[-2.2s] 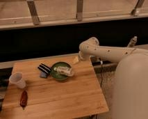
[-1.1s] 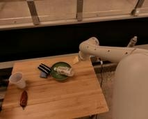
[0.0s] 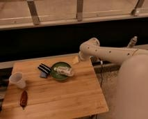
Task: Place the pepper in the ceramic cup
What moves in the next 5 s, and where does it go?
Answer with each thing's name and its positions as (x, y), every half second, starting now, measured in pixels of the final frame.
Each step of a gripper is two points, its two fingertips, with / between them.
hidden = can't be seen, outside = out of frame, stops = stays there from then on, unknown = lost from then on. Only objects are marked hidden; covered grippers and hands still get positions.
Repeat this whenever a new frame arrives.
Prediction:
robot's right gripper: (73, 65)/(85, 61) (63, 64)/(75, 58) (54, 67)/(67, 59) (46, 70)/(59, 62) (45, 70)/(58, 63) (40, 73)/(52, 65) (36, 78)/(48, 68) (30, 84)/(43, 72) (24, 89)/(36, 76) (18, 94)/(30, 80) (19, 93)/(31, 79)

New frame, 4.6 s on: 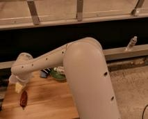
red pepper: (24, 99) (24, 99) (24, 99) (24, 99) (24, 99) (24, 99) (24, 99) (25, 97) (25, 96) (26, 92) (27, 85)
robot's right gripper: (18, 94)/(30, 79) (20, 92)/(32, 78) (22, 94)/(33, 81) (19, 99)/(31, 86) (17, 101)/(29, 87) (16, 104)/(29, 90) (19, 105)/(30, 93) (22, 101)/(26, 97) (23, 99)/(26, 96) (25, 97)/(28, 94) (26, 88)/(29, 85)

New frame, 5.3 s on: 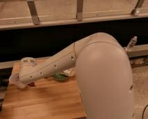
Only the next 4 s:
red pepper: (26, 81) (22, 74) (17, 69) (14, 67) (8, 69) (4, 71) (7, 73) (9, 73) (9, 73)
robot's right gripper: (25, 84)/(28, 81) (22, 76)/(25, 73) (16, 71)/(18, 67) (12, 69)/(15, 66) (6, 72)/(8, 68) (1, 75)/(3, 72) (4, 76)/(7, 72) (6, 77)/(10, 72) (3, 81)/(13, 68)

